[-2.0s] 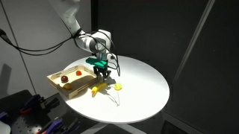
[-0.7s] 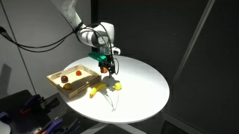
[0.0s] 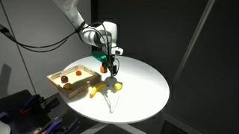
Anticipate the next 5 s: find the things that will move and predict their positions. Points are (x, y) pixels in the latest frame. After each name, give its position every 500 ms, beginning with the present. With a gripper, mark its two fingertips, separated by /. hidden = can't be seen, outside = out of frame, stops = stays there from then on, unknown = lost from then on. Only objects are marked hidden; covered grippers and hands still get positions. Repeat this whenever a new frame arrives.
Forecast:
gripper: (112, 78)/(106, 73) (113, 80)/(107, 75) (111, 80)/(104, 75) (106, 77)/(98, 73) (99, 74)/(91, 70) (91, 71)/(83, 67) (84, 70)/(75, 67) (78, 70)/(69, 68) (77, 71)/(68, 68) (78, 72)/(70, 69) (78, 72)/(70, 69)

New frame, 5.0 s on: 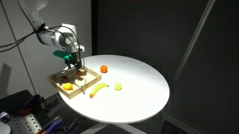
gripper: (78, 72)/(70, 69) (78, 72)/(70, 69) (78, 72)/(70, 69) (79, 71)/(71, 68) (80, 71)/(72, 68) (81, 71)/(73, 68) (81, 72)/(74, 69) (82, 72)/(74, 69) (82, 73)/(75, 70) stops

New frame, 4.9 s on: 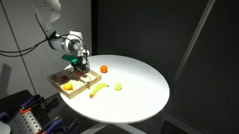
red strawberry: (79, 73) (79, 74) (80, 74) (81, 73) (81, 72) (81, 68) (84, 65) (89, 63) (94, 65) (99, 68) (101, 73)
gripper: (83, 74)/(76, 71) (83, 75)/(76, 72) (81, 75)/(78, 73) (82, 74)/(78, 72) (82, 72)/(78, 70) (81, 68)/(77, 67) (84, 65)/(81, 64) (90, 64)/(86, 63) (95, 66)/(91, 64) (99, 69)/(96, 67) (100, 73)/(97, 71)

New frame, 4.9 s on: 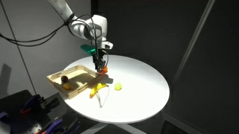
red strawberry: (101, 72) (102, 75) (102, 75) (102, 75) (102, 75) (105, 75) (109, 76) (111, 79) (111, 84) (111, 88) (111, 90)
gripper: (100, 72)/(97, 70) (100, 75)/(97, 72) (100, 75)/(98, 72) (100, 75)/(98, 72) (100, 75)/(98, 72) (104, 74)/(101, 71) (108, 76)/(105, 73) (110, 80)/(107, 77) (110, 85)/(107, 82) (109, 89)/(107, 86) (109, 91)/(106, 88)

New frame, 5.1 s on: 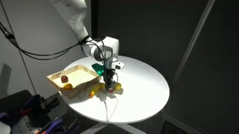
red strawberry: (111, 91) (108, 92) (106, 91) (105, 89) stops
gripper: (109, 91)/(106, 88) (109, 92)/(107, 88) (111, 92)/(106, 85) (112, 90)/(106, 84) (110, 85)/(105, 79) (106, 79)/(99, 74) (102, 76)/(94, 71) (100, 73)/(92, 68) (98, 71)/(90, 66) (94, 69)/(86, 64) (92, 65)/(83, 60)

